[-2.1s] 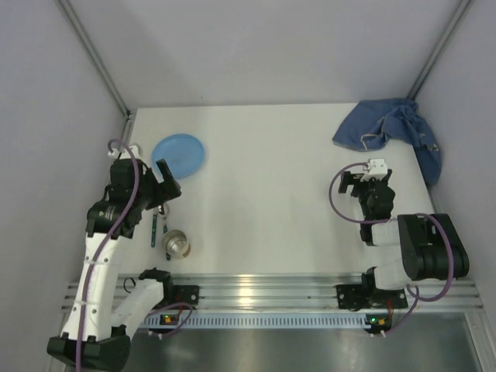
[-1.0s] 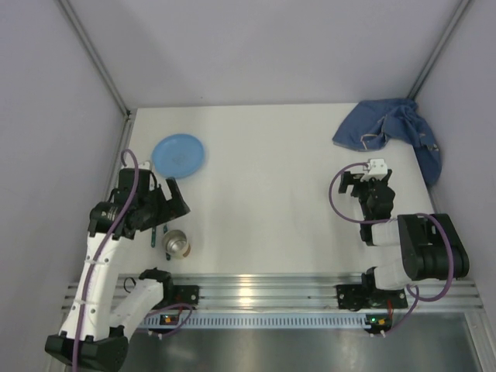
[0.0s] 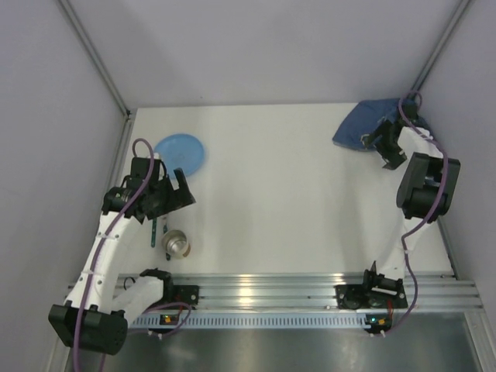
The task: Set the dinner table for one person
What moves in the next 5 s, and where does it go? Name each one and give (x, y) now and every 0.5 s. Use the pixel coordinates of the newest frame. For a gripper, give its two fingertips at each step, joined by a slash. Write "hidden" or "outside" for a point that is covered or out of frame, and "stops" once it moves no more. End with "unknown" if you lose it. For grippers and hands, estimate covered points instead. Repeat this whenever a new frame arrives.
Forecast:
blue cloth placemat: (394, 130) (394, 130) (393, 131) (383, 136) (360, 155) (337, 173) (323, 181) (311, 187) stops
robot's left gripper: (167, 210)/(194, 200) (165, 213)/(192, 202) (165, 218)/(190, 205) (161, 220)/(187, 207) (162, 220)/(188, 208) (164, 223)/(189, 211) (161, 230)/(188, 219) (158, 231)/(185, 220) (147, 229)/(175, 216) (134, 218)/(163, 203) (123, 227)/(152, 209)
robot's right gripper: (367, 148)/(384, 166) (371, 133)/(385, 152) (373, 137)/(378, 143) (345, 145)/(345, 145) (273, 144)/(295, 157) (315, 203)/(340, 214) (281, 226)/(307, 231) (248, 230)/(274, 233) (234, 215)/(261, 215) (198, 187)/(224, 184) (191, 247)/(215, 236)

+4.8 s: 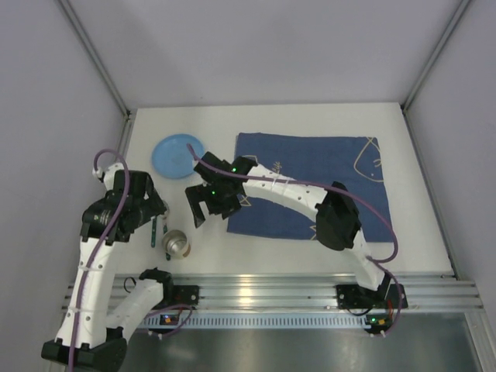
metal cup: (177, 244) (177, 244) (178, 242) (193, 226) (258, 165) (335, 136) (357, 151) (361, 156) stops
robot's left gripper: (125, 223)/(154, 207) (126, 229)/(154, 211) (128, 232)/(156, 214) (127, 232)/(156, 215) (132, 229)/(162, 214) (144, 221)/(173, 209) (153, 209)/(181, 198) (164, 191)/(191, 182) (166, 183)/(192, 172) (156, 183)/(175, 166) (164, 179)/(178, 165)
robot's right gripper: (197, 226)/(222, 218) (189, 251)/(212, 239) (176, 246)/(200, 238) (190, 233)/(192, 233) (255, 166)/(256, 166) (347, 136)/(349, 136) (371, 156)/(373, 157) (360, 145)/(383, 157) (364, 153)/(391, 169) (342, 180)/(368, 193) (333, 184)/(359, 194)

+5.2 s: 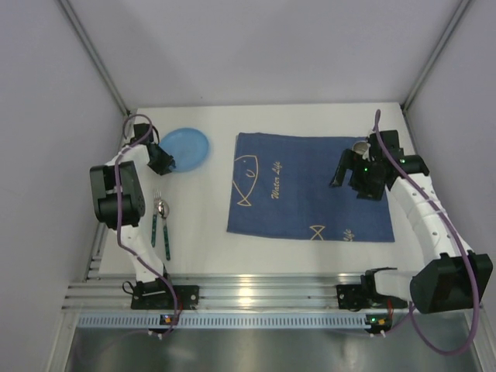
light blue plate: (184, 150) (220, 146) (274, 146) (287, 174) (295, 184) stops
green-handled spoon: (165, 227) (165, 227) (165, 227) hidden hidden (165, 227) (165, 227) (166, 227) (169, 222) (208, 193) (315, 159)
robot's left gripper: (171, 170)/(174, 167) (178, 159)/(178, 159) (250, 149)/(250, 149) (258, 172)/(258, 172) (268, 178)/(272, 178) (175, 185)/(194, 175) (155, 212)/(172, 202) (160, 225)/(173, 219) (170, 227)/(171, 227) (188, 177)/(189, 176) (319, 153)/(320, 153)
robot's right gripper: (331, 186)/(357, 196) (334, 179)/(361, 189) (338, 155)/(363, 168) (335, 153)/(362, 165) (333, 160)/(359, 170) (329, 161)/(355, 170) (322, 165)/(347, 174) (322, 165)/(348, 174) (324, 165)/(351, 173) (326, 165)/(352, 173) (355, 157)/(382, 170)

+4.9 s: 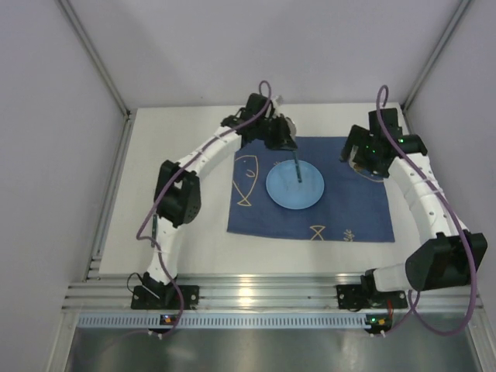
green-handled spoon: (294, 148) (342, 177) (334, 185) (332, 191) stops
green-handled fork: (155, 216) (155, 216) (155, 216) (155, 216) (155, 216) (151, 218) (152, 217) (198, 173) (245, 184) (250, 185) (252, 185)
robot's left gripper: (295, 148)/(296, 147) (349, 180)/(350, 180) (334, 184)/(335, 184) (329, 186)/(342, 184) (171, 167)/(186, 161) (141, 221)/(156, 214) (152, 218)/(153, 218) (213, 169)/(214, 169) (249, 185)/(250, 185) (234, 182)/(253, 181) (164, 188)/(186, 186)
robot's right gripper: (345, 160)/(372, 171) (360, 163)/(387, 177) (359, 167)/(386, 181) (357, 170)/(384, 184) (352, 173)/(378, 187) (345, 171)/(371, 184) (345, 170)/(372, 183) (343, 167)/(369, 179) (345, 166)/(371, 178) (344, 165)/(371, 176) (348, 146)/(376, 157)

